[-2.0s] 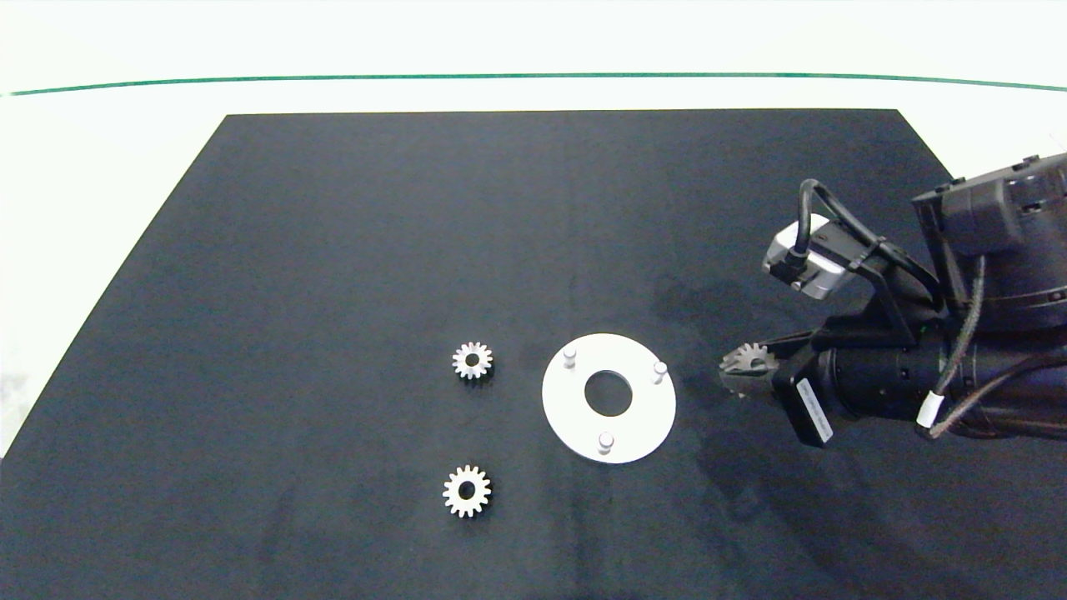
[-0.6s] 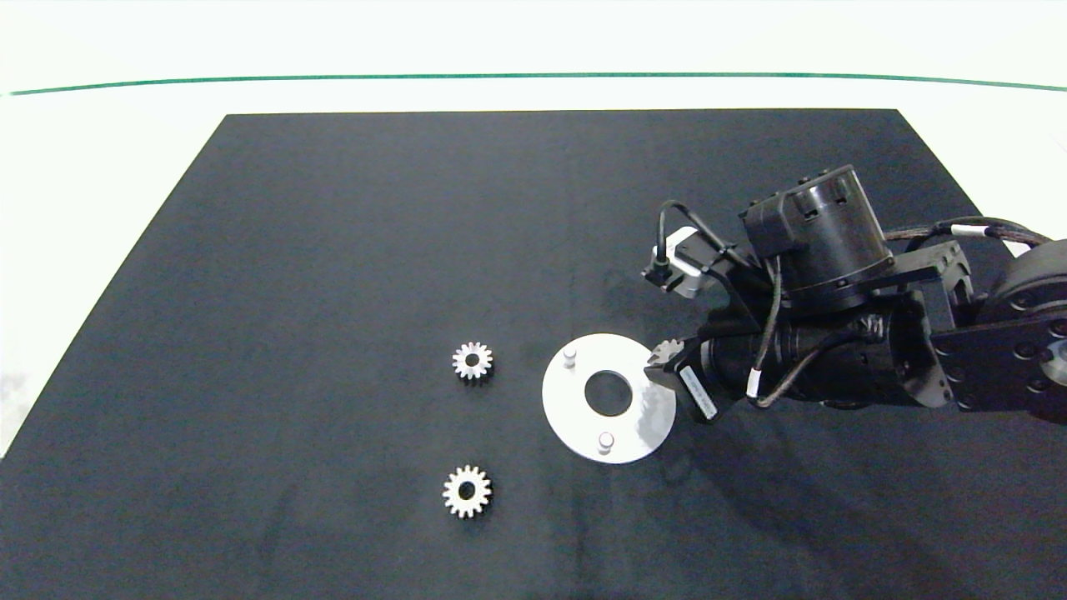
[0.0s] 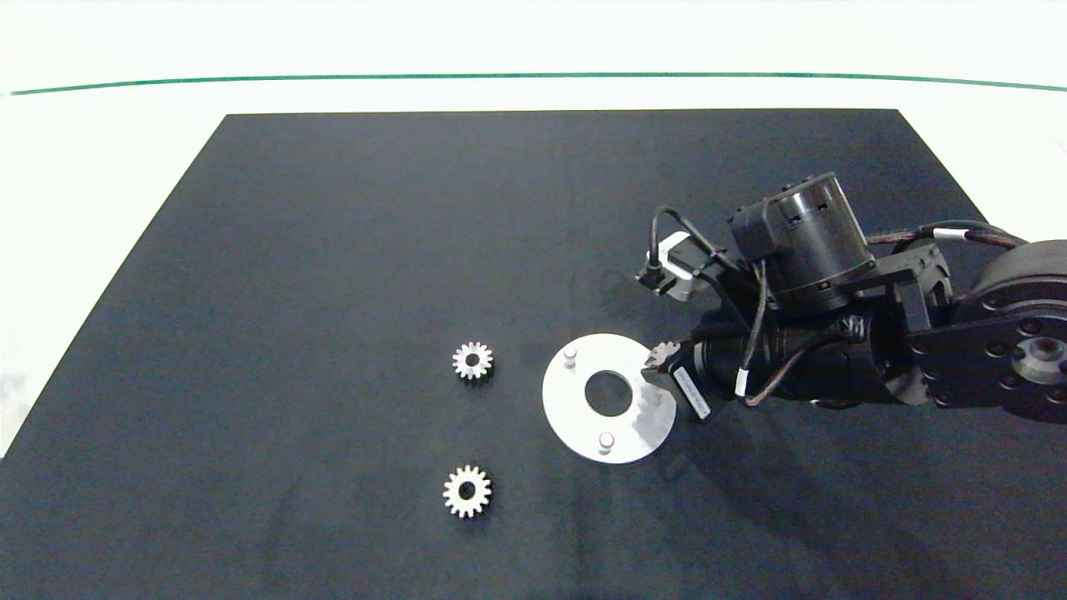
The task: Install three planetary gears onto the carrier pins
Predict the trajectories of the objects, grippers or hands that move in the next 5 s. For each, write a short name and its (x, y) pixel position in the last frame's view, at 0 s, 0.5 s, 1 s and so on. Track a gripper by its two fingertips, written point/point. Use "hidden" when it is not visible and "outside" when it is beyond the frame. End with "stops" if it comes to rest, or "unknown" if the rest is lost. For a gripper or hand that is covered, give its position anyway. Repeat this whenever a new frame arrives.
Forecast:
robot's left gripper: outside outside outside outside outside outside (101, 522)/outside (229, 458)/(309, 555) (279, 437)/(353, 529) (341, 443)/(410, 541) (400, 453)/(467, 554)
robot's right gripper: (660, 355)/(663, 354) (657, 356)/(659, 354) (620, 385)/(685, 330) (619, 385)/(684, 331) (720, 399)/(798, 327) outside outside stops

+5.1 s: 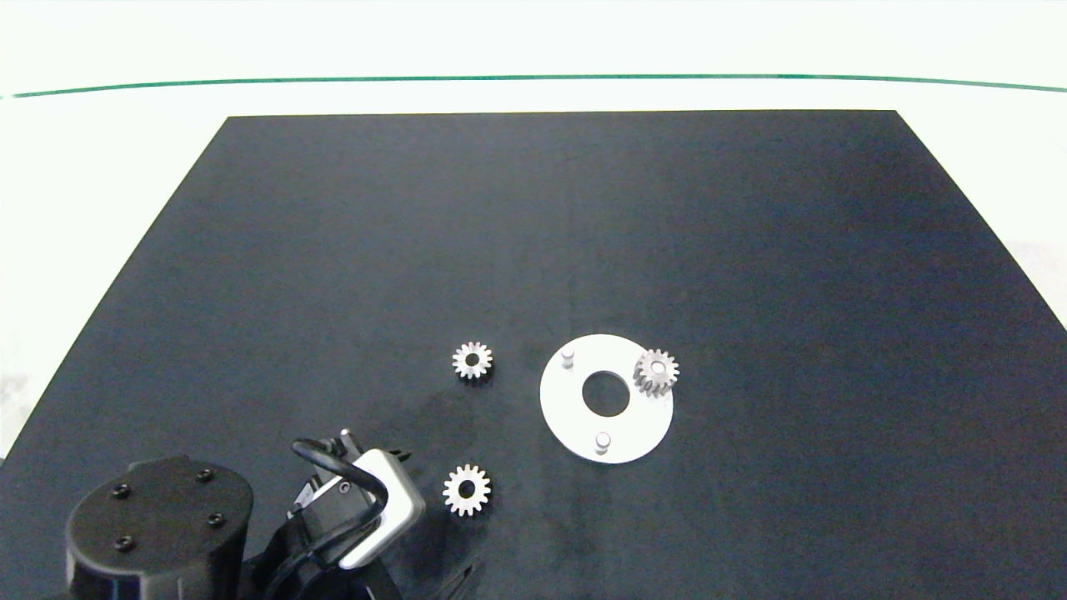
robot's left gripper: (402, 456)/(468, 556) (422, 459)/(485, 558) (427, 456)/(489, 553) (435, 463)/(488, 542) (449, 467)/(492, 530) (459, 471)/(492, 519) (467, 479)/(490, 513) (476, 484)/(490, 503) (478, 486)/(485, 497) (490, 456)/(497, 466) (545, 442)/(554, 454)

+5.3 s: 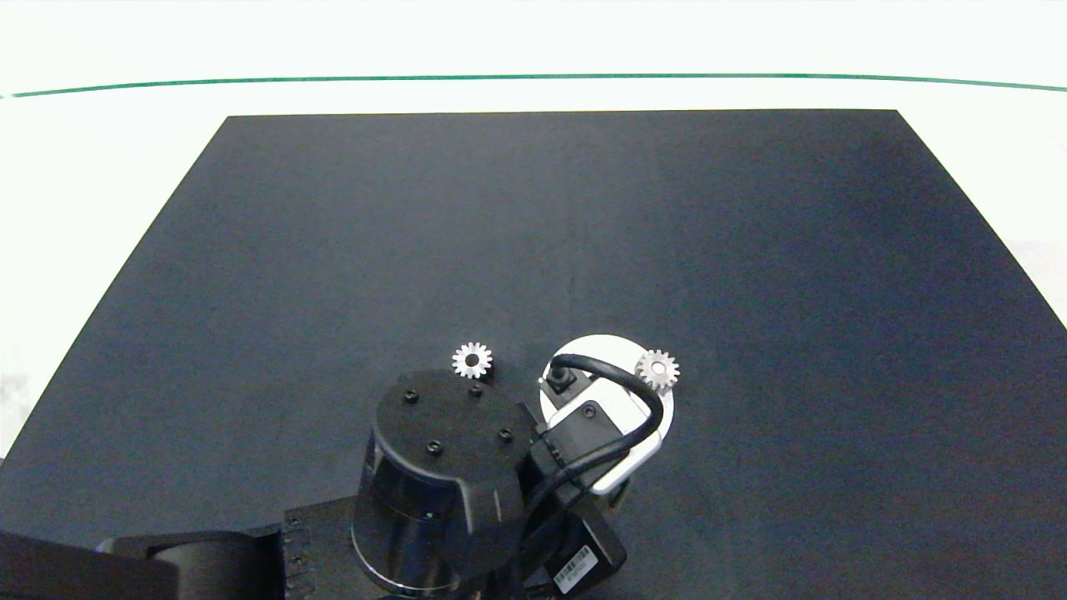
robot's left gripper: (596, 442)/(605, 454) (623, 451)/(631, 462) (609, 434)/(617, 445) (609, 435)/(616, 445) (612, 431)/(619, 441) (611, 437)/(618, 448) (599, 424)/(606, 434) (570, 387)/(635, 477) (570, 386)/(635, 476) (503, 323)/(570, 406) (479, 310)/(543, 384)

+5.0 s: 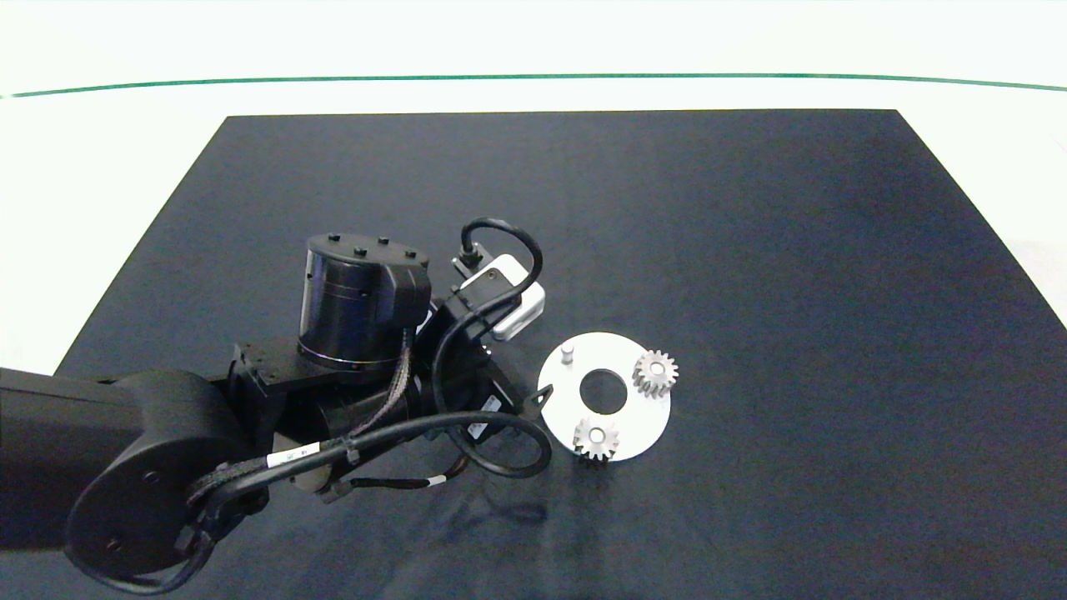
small silver gear: hidden hidden (472, 360) (472, 360) (472, 360) (472, 360) (475, 362) (477, 363) (484, 363) (496, 362) (496, 357)
robot's left gripper: (479, 310)/(543, 384) (466, 322)/(523, 392) (454, 333)/(509, 404) (457, 340)/(504, 402) (456, 338)/(494, 388) (459, 345)/(488, 384) (464, 354)/(485, 383) (468, 359)/(482, 377) (478, 363)/(484, 371) (494, 361)/(494, 362) (499, 360)/(499, 361)

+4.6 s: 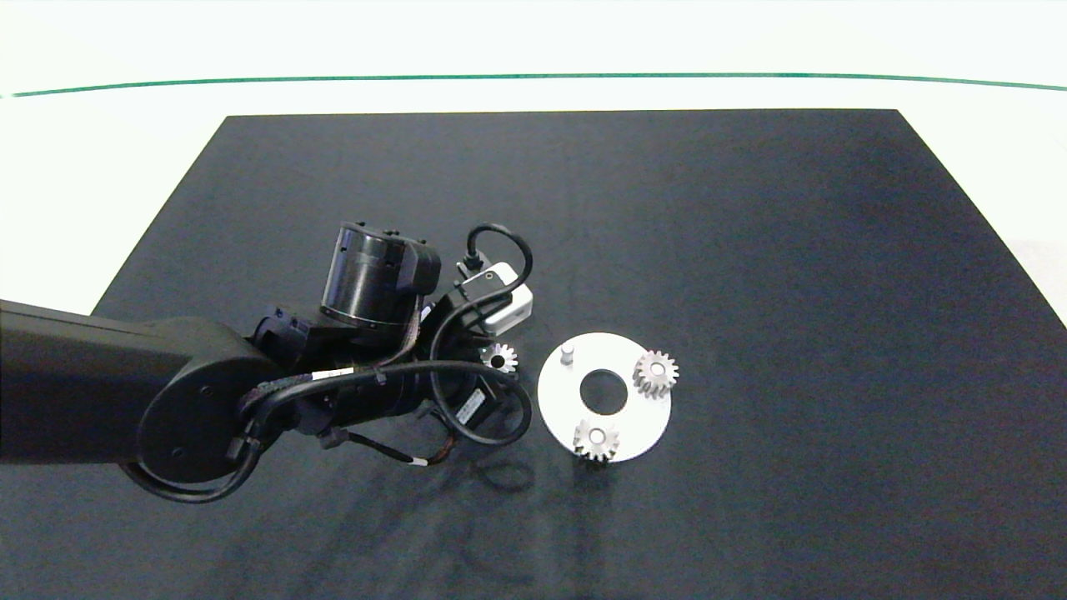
robot's left gripper: (497, 359)/(497, 359) (499, 361)/(499, 361) (494, 360)/(494, 361) (465, 322)/(516, 395) (460, 318)/(511, 389) (451, 320)/(501, 388) (455, 333)/(498, 392) (461, 339)/(496, 389) (470, 339)/(498, 377) (474, 343)/(495, 371) (477, 350)/(490, 367)

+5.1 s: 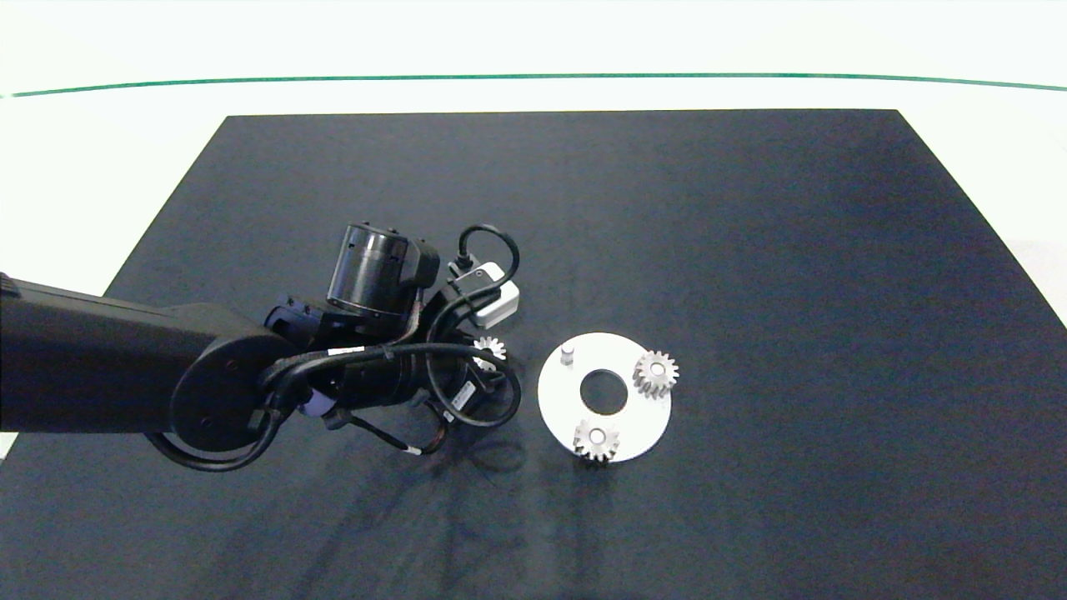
small silver gear: (487, 353) (488, 352) (505, 350) (529, 347) (554, 344) (564, 342) stops
robot's left gripper: (478, 352)/(489, 366) (482, 356)/(486, 362) (492, 361)/(496, 367) (529, 348)/(534, 355) (549, 345)/(554, 352) (560, 343)/(564, 350) (565, 338)/(570, 345) (567, 336)/(572, 342) (567, 340)/(572, 346) stops

